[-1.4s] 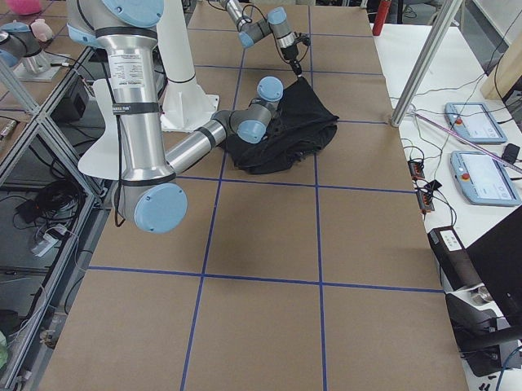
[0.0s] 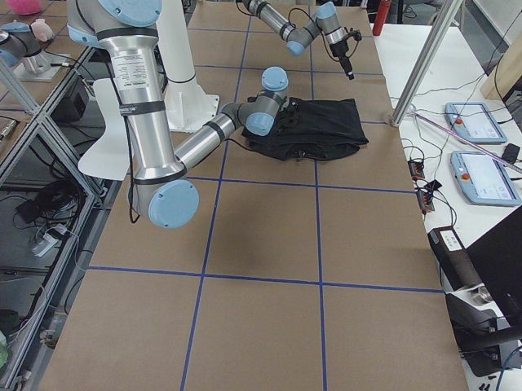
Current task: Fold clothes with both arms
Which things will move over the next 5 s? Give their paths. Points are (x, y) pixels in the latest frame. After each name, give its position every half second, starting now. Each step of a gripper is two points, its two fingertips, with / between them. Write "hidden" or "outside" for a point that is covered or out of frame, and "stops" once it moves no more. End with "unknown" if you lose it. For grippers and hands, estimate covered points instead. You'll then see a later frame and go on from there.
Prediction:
robot's left gripper: (348, 76)/(351, 79) (318, 57)/(320, 59) (305, 50)/(306, 52) (303, 50)/(304, 52) stops
robot's right gripper: (290, 119)/(272, 130) (278, 113)/(264, 127) (260, 117)/(257, 131) (256, 121)/(259, 128) (254, 127)/(256, 131) (254, 130)/(255, 131) (256, 128)/(256, 128) (246, 141)/(246, 141) (243, 139)/(243, 142) (252, 129)/(254, 141) (273, 126)/(276, 137)

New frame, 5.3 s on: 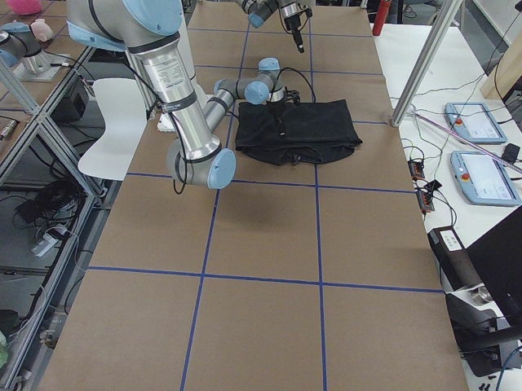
robot's right gripper: (279, 129)/(282, 138) (282, 138)/(284, 142) (285, 140)/(285, 140) (283, 143)/(283, 143) (282, 146)/(283, 146) (281, 137)/(283, 146) (277, 129)/(267, 141) (270, 135)/(254, 145) (257, 142)/(240, 150) (251, 144)/(235, 152) (249, 147)/(235, 154)

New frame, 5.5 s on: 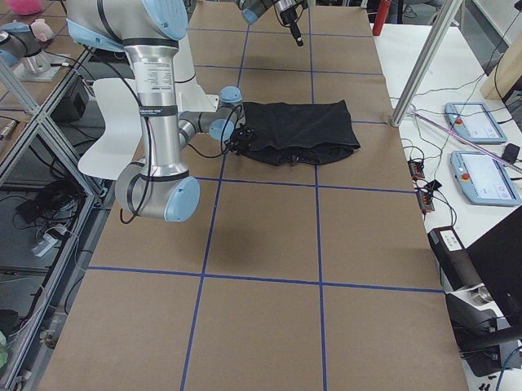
robot's left gripper: (300, 46)/(301, 47) (299, 45)/(300, 45) (299, 45)/(300, 45) (288, 53)/(292, 51) (256, 77)/(262, 73) (241, 93)/(248, 90) (239, 98)/(246, 97) (238, 103)/(245, 103) (237, 105)/(243, 105) stops
robot's right gripper: (247, 150)/(238, 154) (243, 151)/(242, 152) (242, 148)/(242, 148) (240, 147)/(240, 147) (239, 145)/(238, 145) stops

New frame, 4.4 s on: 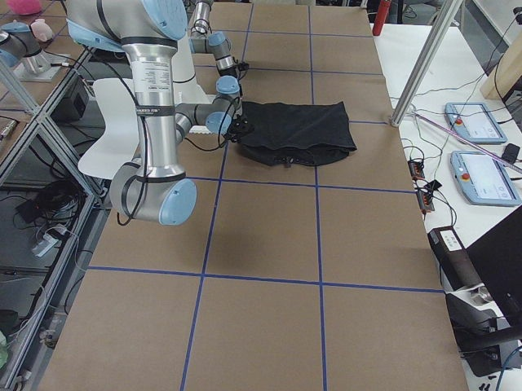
black garment: (295, 134) (296, 133) (297, 131) (298, 130) (305, 130) (313, 130) (314, 132) stops
robot's left gripper: (237, 106)/(241, 106) (239, 104)/(239, 104) (239, 98)/(239, 98) (257, 83)/(257, 83) (294, 80)/(294, 80) (321, 88)/(321, 88) (342, 91)/(349, 91) (343, 86)/(352, 85) (329, 70)/(332, 73) (315, 38)/(310, 45) (310, 12)/(302, 20)
robot's right gripper: (238, 142)/(238, 142) (239, 142)/(238, 142) (237, 137)/(237, 137) (253, 127)/(252, 127) (287, 124)/(287, 125) (317, 132)/(317, 133) (352, 135)/(346, 139) (362, 127)/(349, 137) (355, 148)/(345, 163) (346, 199)/(344, 220) (328, 247)/(335, 274)

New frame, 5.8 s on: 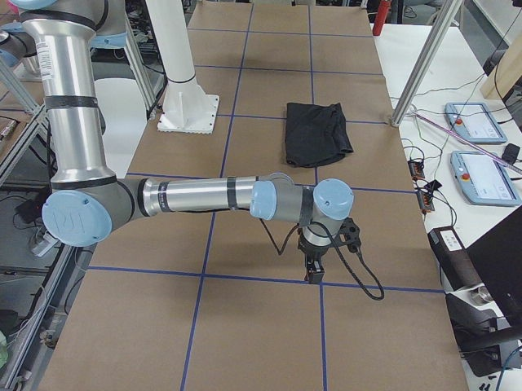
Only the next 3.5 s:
robot's left gripper: (300, 1)/(293, 7) outside/(293, 6) outside/(293, 3) outside/(288, 2) outside/(298, 3) outside/(304, 4) stops
robot's right gripper: (301, 249)/(308, 278) (304, 243)/(311, 272) (299, 231)/(305, 260) (295, 224)/(298, 253) (295, 228)/(298, 256) (292, 234)/(294, 262) stops

